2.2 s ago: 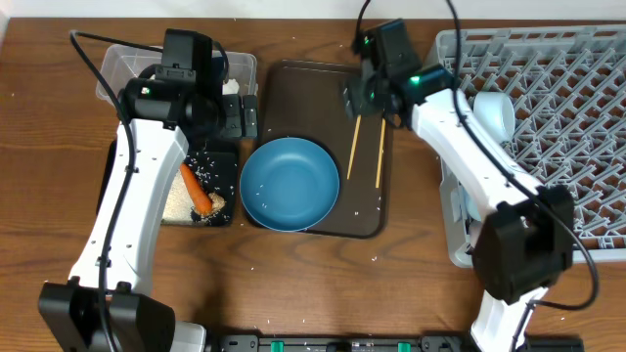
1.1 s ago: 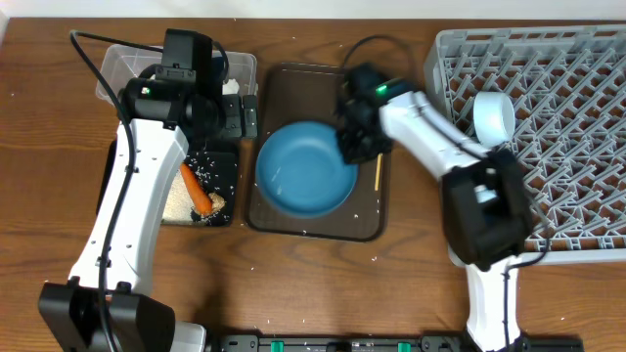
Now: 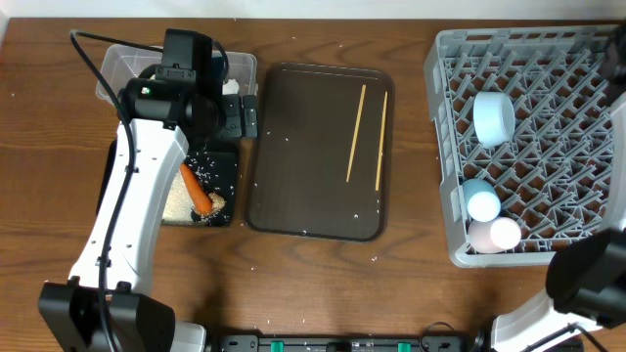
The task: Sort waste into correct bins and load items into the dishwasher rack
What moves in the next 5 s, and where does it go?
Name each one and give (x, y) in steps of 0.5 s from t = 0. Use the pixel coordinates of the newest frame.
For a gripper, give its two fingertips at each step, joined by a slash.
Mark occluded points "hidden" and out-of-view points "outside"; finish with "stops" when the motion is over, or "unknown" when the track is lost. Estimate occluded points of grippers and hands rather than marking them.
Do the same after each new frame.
blue bowl: hidden hidden hidden (619, 74) (620, 71) (616, 64) (592, 69) (566, 80) (550, 87) stops
robot's right gripper: outside outside outside outside outside outside (596, 30)/(620, 23) (538, 15)/outside (370, 66)/(405, 52) (338, 119)/(361, 112) (352, 145)/(355, 144)

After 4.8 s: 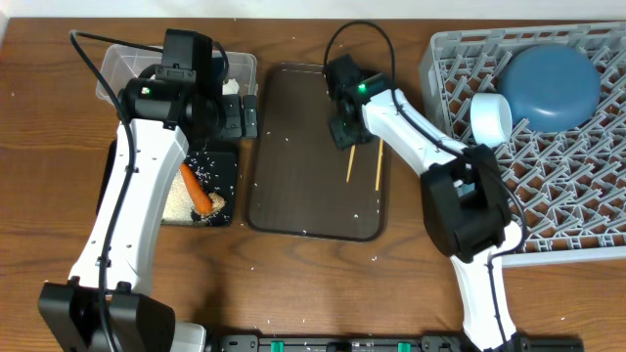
wooden chopstick: (356, 133) (351, 138) (397, 78) (482, 66) (467, 88) (451, 110) stops
wooden chopstick: (381, 141) (381, 141) (381, 141) (381, 141) (381, 141) (381, 141) (381, 141) (381, 141) (378, 142) (433, 57) (473, 71)
robot's right gripper: (345, 141)/(360, 136) (356, 147)/(356, 147) (413, 81)/(413, 81) (480, 87)/(480, 87) (444, 93)/(465, 89) (372, 104)/(391, 99) (364, 140)/(380, 138) (369, 137)/(385, 136) (378, 140)/(378, 140) (440, 41)/(440, 41) (468, 69)/(468, 69)

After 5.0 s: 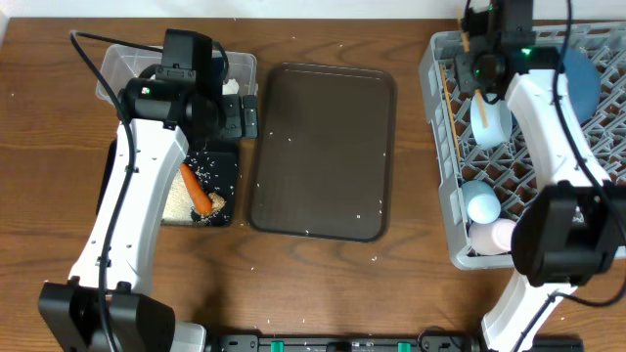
wooden chopstick: (473, 71) (463, 87) (453, 102) stops
robot's left gripper: (204, 126)/(254, 122) (204, 126)/(254, 122) (204, 126)/(254, 122) (204, 126)/(254, 122) (204, 126)/(254, 122) (204, 127)/(254, 122) (204, 127)/(254, 122) (204, 127)/(254, 122) (204, 127)/(254, 122) (202, 130)/(252, 126) (172, 96)/(228, 93)
robot's right gripper: (468, 69)/(468, 69) (443, 80)/(464, 74) outside outside outside (476, 119)/(546, 113) (462, 179)/(524, 175) (449, 202)/(504, 196) stops

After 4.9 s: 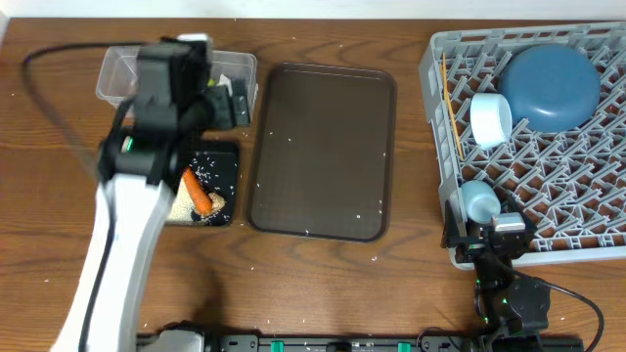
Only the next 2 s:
robot's left gripper: (186, 92)/(240, 89) (141, 174)/(196, 166) (156, 202)/(208, 196) stops

